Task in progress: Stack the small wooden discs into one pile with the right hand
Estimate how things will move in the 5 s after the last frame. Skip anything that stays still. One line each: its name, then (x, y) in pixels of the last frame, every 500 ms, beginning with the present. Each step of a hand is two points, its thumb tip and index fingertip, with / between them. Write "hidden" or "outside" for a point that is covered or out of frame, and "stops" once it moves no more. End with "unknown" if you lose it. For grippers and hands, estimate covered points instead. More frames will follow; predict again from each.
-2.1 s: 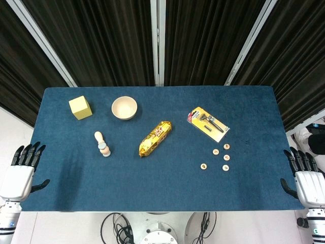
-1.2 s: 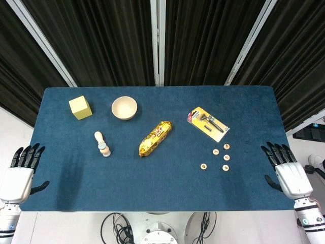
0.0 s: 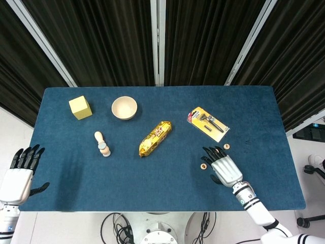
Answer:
small wooden disc: (204, 166) (204, 166) (204, 168) (209, 168) (217, 167) (225, 168) stops
right robot hand: (211, 175)/(202, 158) (207, 173)/(200, 161) (207, 173)/(202, 163) (211, 172)/(207, 164) (219, 171)/(215, 163) (227, 172)/(223, 164) (228, 172)/(224, 163) (229, 171)/(225, 160) (229, 165)/(224, 150) (225, 159)/(219, 143) (220, 158)/(215, 145)

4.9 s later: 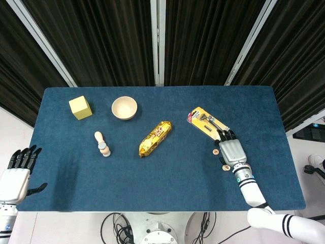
small wooden disc: (216, 152) (216, 152) (216, 153) (224, 155) (229, 163) (229, 166) stops
right robot hand: (220, 158)/(215, 145) (219, 157)/(215, 147) (219, 157)/(215, 148) (226, 159)/(223, 150) (232, 167)/(228, 158) (231, 170)/(227, 161) (231, 171)/(227, 162) (232, 169)/(227, 159) (236, 166)/(229, 151) (238, 165)/(230, 151) (237, 167)/(225, 156)

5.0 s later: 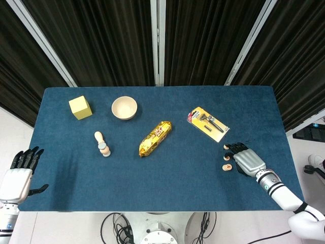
right robot hand: (237, 167)/(225, 156) (237, 167)/(225, 157) (244, 169)/(234, 158) (242, 165)/(234, 152) (238, 163)/(233, 150) (235, 161)/(231, 150) (234, 160)/(230, 150) (234, 159)/(231, 149) (234, 159)/(231, 150) (234, 159)/(231, 150) (233, 166)/(228, 158)

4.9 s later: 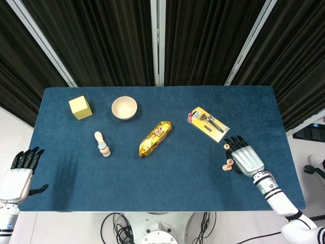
right robot hand: (233, 166)/(228, 158) (233, 169)/(228, 160) (233, 170)/(228, 162) (233, 171)/(228, 162) (233, 171)/(227, 161) (238, 161)/(233, 148) (233, 155)/(229, 143) (229, 152)/(226, 142) stops

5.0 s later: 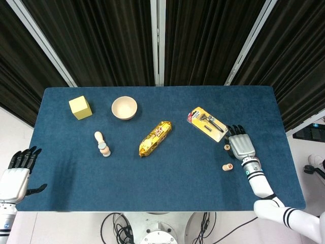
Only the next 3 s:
small wooden disc: (227, 147) (228, 148) (230, 157) (231, 164) (230, 166) stops
right robot hand: (229, 151)/(226, 143) (230, 152)/(227, 143) (233, 161)/(229, 153) (234, 168)/(229, 159) (233, 170)/(228, 161) stops

